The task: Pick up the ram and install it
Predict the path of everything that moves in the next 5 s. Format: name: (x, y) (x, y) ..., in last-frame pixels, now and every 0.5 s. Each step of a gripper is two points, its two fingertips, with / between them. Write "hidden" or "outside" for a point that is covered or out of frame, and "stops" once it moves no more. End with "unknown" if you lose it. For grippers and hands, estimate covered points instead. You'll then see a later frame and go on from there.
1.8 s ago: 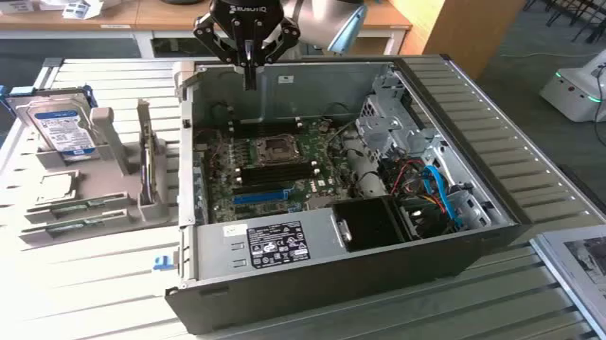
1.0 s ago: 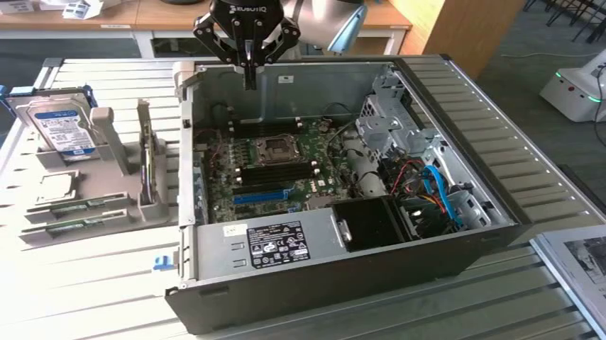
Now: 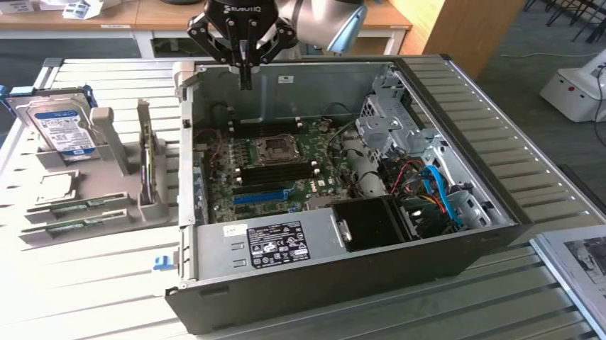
black two-finger gripper: (243, 90)/(249, 90) (238, 90)/(244, 90) (232, 90)/(239, 90) (225, 91)/(232, 91) (218, 91)/(225, 91) (212, 91)/(218, 91) (205, 92)/(211, 92) (197, 92)/(203, 92) (189, 92)/(196, 92) (181, 93)/(188, 93) (172, 93)/(179, 93)

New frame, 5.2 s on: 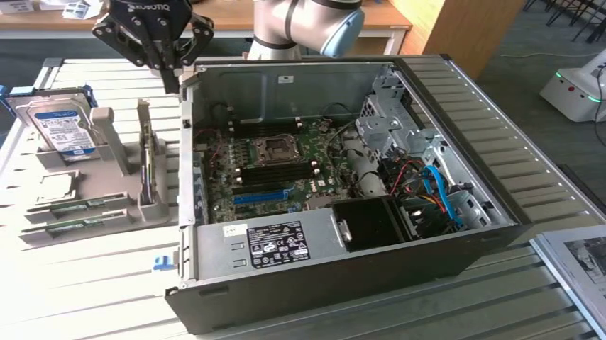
black two-finger gripper: (169, 93)/(176, 93) (160, 94)/(168, 93) (151, 94)/(158, 93) (140, 94)/(147, 94) (130, 94)/(137, 94) (119, 95)/(127, 95) (109, 96)/(116, 96) (98, 96)/(106, 96) (88, 96)/(95, 96) (77, 97)/(84, 97) (65, 98)/(73, 97)

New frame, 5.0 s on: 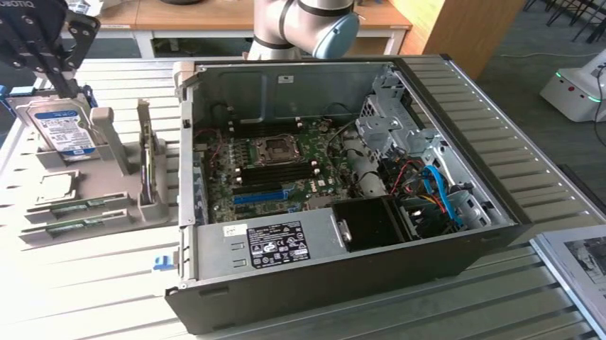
black two-finger gripper: (65, 98)/(73, 97) (55, 98)/(63, 98) (46, 99)/(54, 98) (38, 99)/(46, 98) stops

